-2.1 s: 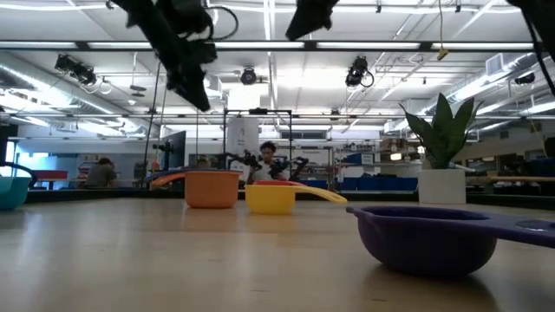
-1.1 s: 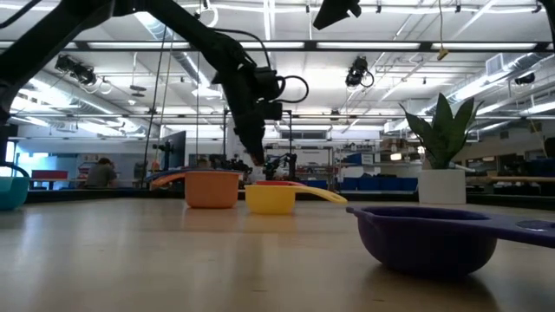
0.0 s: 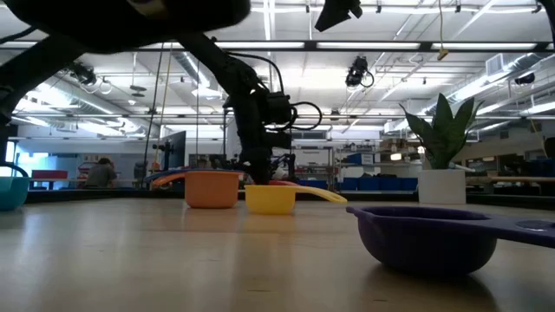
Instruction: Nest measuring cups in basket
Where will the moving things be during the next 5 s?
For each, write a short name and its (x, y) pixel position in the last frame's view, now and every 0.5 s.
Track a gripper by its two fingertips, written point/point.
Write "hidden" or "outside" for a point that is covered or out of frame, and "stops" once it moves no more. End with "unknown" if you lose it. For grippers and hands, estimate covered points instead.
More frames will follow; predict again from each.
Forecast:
red measuring cup: (275, 192) (244, 151) (214, 107) (224, 94) (217, 144) (218, 156) (219, 169) (219, 177) stops
robot's left gripper: (267, 192)/(267, 193) (246, 151)/(246, 151) (214, 105)/(214, 105) (211, 93)/(211, 92) (207, 140)/(207, 140) (216, 143)/(215, 143) (220, 149)/(219, 147) (192, 131)/(191, 130) (182, 102)/(182, 102) (163, 155)/(163, 155) (174, 188)/(174, 188)
robot's right gripper: (315, 30)/(318, 32) (316, 31)/(318, 32) (315, 30)/(318, 32) (312, 27)/(314, 29) (312, 26)/(314, 29) (312, 26)/(314, 28) (312, 26)/(314, 28) (314, 22)/(316, 24) (338, 33)/(338, 33) (329, 66)/(329, 66) (308, 111)/(308, 111)

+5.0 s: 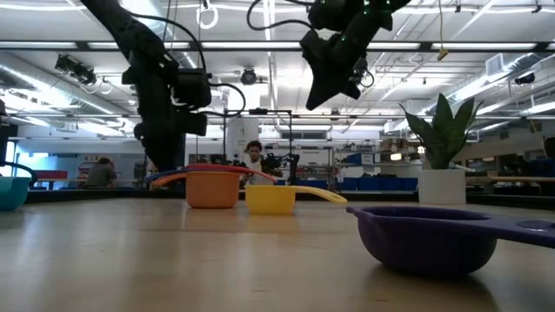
red measuring cup: (219, 179) (219, 179) (220, 178) (223, 178) (226, 178) (227, 178) (227, 178) (228, 178) (232, 178) (234, 178) (239, 178)
orange measuring cup: (208, 189) (209, 189) (210, 189) (214, 189) (217, 189) (219, 189) (219, 189) (222, 189) (228, 189) (231, 189) (234, 189)
blue measuring cup: (206, 183) (206, 183) (207, 183) (210, 182) (214, 182) (216, 182) (218, 182) (223, 182) (230, 182) stops
robot's left gripper: (174, 188)/(174, 188) (170, 194)/(170, 194) (186, 190)/(186, 190) (190, 189)/(190, 189) (175, 193)/(175, 193) (176, 193)/(176, 193) (176, 192)/(176, 192) (186, 194)/(186, 194) (203, 191)/(203, 191) stops
robot's right gripper: (308, 111)/(308, 111) (301, 137)/(301, 137) (293, 144)/(293, 144) (258, 146)/(258, 146) (246, 156)/(246, 156) (247, 155)/(247, 155) (242, 154)/(242, 154) (238, 161)/(238, 161) (239, 161)/(239, 161) (239, 161)/(239, 161) (239, 177)/(239, 177)

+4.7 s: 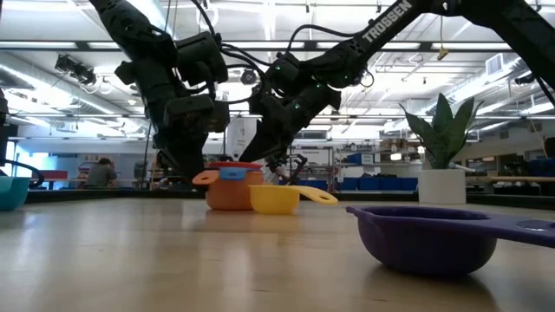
red measuring cup: (234, 178) (243, 178) (249, 177) (252, 177) (253, 177) (254, 177) (251, 177) (249, 177) (246, 177) stops
orange measuring cup: (232, 189) (235, 189) (239, 189) stops
yellow measuring cup: (282, 198) (287, 199) (292, 199) (296, 199) (297, 199) (292, 199) (283, 200) stops
robot's left gripper: (204, 192)/(204, 192) (203, 193)/(203, 193) (202, 192)/(202, 192) (195, 192)/(195, 192) (193, 190)/(193, 190) (212, 210)/(212, 210) (217, 213)/(217, 213) (227, 209)/(227, 209) stops
robot's right gripper: (239, 162)/(239, 162) (238, 172)/(238, 172) (267, 184)/(267, 184) (285, 191)/(285, 191) (298, 194)/(298, 194) (296, 192)/(296, 192) (282, 190)/(282, 190) (278, 189)/(278, 189) (273, 190)/(273, 190) (270, 189)/(270, 189) (270, 186)/(270, 187)

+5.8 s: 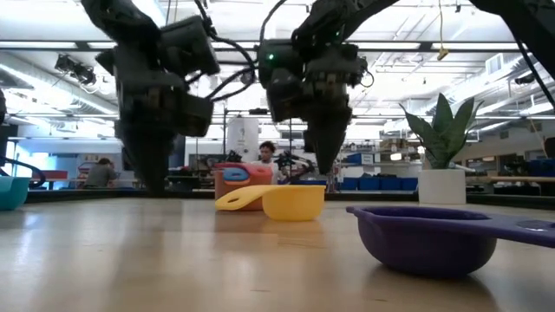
teal measuring cup: (6, 192) (6, 192) (6, 192) (6, 192) (6, 192) (8, 192) (9, 192) (52, 154) (158, 77) (225, 119) (241, 146)
robot's left gripper: (157, 195)/(157, 194) (117, 134)/(117, 133) (27, 124)/(27, 124) (6, 133)/(16, 132) (2, 159)/(23, 161) (13, 176)/(35, 179) (22, 200)/(30, 201) (88, 161)/(89, 161) (190, 85)/(190, 85) (261, 126)/(262, 126) (263, 158)/(264, 158)
robot's right gripper: (324, 167)/(323, 173) (334, 115)/(333, 120) (323, 81)/(323, 85) (309, 76)/(308, 80) (300, 72)/(300, 76) (300, 72)/(299, 76) (292, 69)/(292, 72) (300, 52)/(299, 55) (321, 2)/(320, 5) outside outside

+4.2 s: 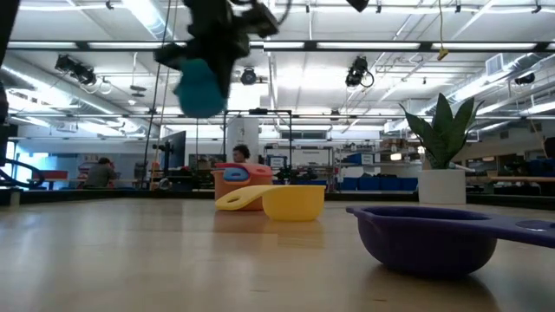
teal measuring cup: (200, 89) (241, 139) (240, 151) (241, 155) (240, 161) (234, 172) (234, 172) (236, 172) (239, 172) stops
robot's left gripper: (226, 99)/(227, 98) (264, 145)/(265, 144) (261, 159)/(263, 158) (259, 158)/(265, 157) (257, 158)/(263, 157) (260, 135)/(275, 128) (192, 96)/(201, 92) (179, 155)/(186, 157) (200, 181)/(209, 181) (212, 181)/(222, 179) (214, 181)/(223, 180)
robot's right gripper: outside outside outside outside outside outside (335, 17)/(335, 18) (328, 83)/(328, 83) (332, 127)/(332, 127) (299, 161)/(299, 161) (262, 161)/(262, 161)

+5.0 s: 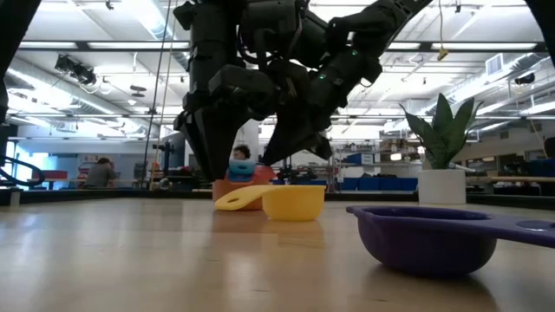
robot's left gripper: (214, 181)/(223, 180) (216, 181)/(224, 180) (220, 182)/(225, 182) (223, 182)/(226, 182) (204, 159)/(204, 159) (187, 103)/(186, 97) (172, 124)/(175, 122) (227, 144)/(234, 143) (229, 166)/(235, 166) (195, 135)/(199, 131) (186, 175)/(191, 170)
robot's right gripper: (262, 161)/(262, 161) (282, 168)/(282, 168) (267, 175)/(267, 175) (269, 175)/(269, 175) (299, 173)/(299, 173) (292, 165)/(292, 165) (291, 166)/(291, 166) (296, 168)/(296, 168) (296, 168)/(296, 168) (293, 166)/(293, 166) (290, 170)/(290, 170)

